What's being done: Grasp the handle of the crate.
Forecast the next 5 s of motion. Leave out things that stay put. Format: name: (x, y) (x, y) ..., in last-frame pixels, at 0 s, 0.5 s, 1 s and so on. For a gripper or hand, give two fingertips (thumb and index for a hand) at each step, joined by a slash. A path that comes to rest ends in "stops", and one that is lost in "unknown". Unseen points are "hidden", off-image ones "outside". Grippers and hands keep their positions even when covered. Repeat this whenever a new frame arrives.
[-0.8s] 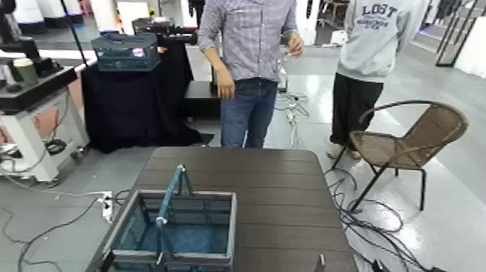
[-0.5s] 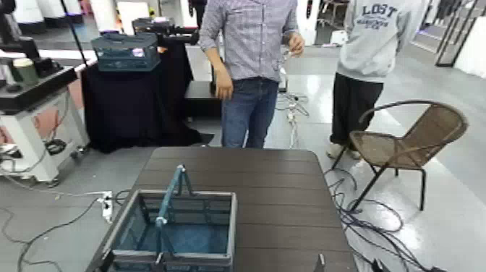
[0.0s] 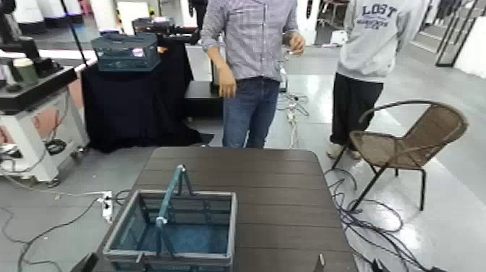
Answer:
human hand on the left: (235, 91)/(232, 97) (235, 91)/(232, 97) (229, 98)/(226, 103) (219, 100)/(217, 105) stops
human hand on the right: (290, 44)/(291, 51) (289, 44)/(290, 51) (289, 43)/(290, 50) (289, 43)/(289, 50) (289, 43)/(289, 50) (289, 43)/(289, 50) (288, 43)/(289, 50) (288, 44)/(289, 51) (287, 45)/(289, 52) (287, 71)/(290, 76) (287, 96)/(291, 99)
robot's left gripper: (96, 259)/(143, 259) (83, 254)/(128, 249) (88, 233)/(121, 234) (94, 223)/(114, 220) (117, 209)/(128, 203) (131, 208)/(138, 197) (148, 206)/(153, 192) (160, 203)/(164, 188) (169, 203)/(173, 192) (176, 196)/(177, 193) (181, 195)/(181, 195)
robot's right gripper: (322, 265)/(376, 267) (321, 264)/(375, 266) (317, 263)/(371, 264) (316, 263)/(369, 264) (315, 262)/(368, 263) (313, 261)/(366, 262) (312, 261)/(364, 261) stops

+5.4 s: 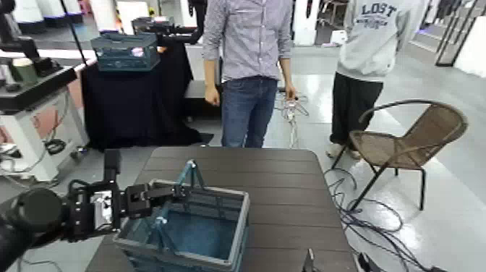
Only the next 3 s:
blue plastic crate with handle: (185, 226) (192, 230) (208, 242) (229, 254) (220, 256) stops
human hand on the left: (219, 101)/(216, 106) (219, 101)/(217, 106) (221, 101)/(219, 106) (221, 101)/(219, 106) (220, 95)/(218, 100) (217, 87)/(214, 93) (213, 80)/(210, 86)
human hand on the right: (286, 97)/(290, 100) (286, 98)/(290, 101) (287, 98)/(291, 101) (286, 98)/(291, 101) (288, 96)/(292, 100) (271, 85)/(274, 90) (248, 72)/(251, 78)
robot's left gripper: (188, 193)/(188, 193) (197, 198)/(197, 197) (212, 213)/(212, 213) (229, 231)/(229, 230) (232, 236)/(233, 235) (236, 230)/(236, 230) (237, 228)/(237, 227)
robot's right gripper: (311, 260)/(363, 261) (317, 252)/(370, 254) (322, 246)/(376, 249) (323, 244)/(377, 248) (323, 244)/(377, 249) (320, 244)/(373, 246) (318, 244)/(371, 246)

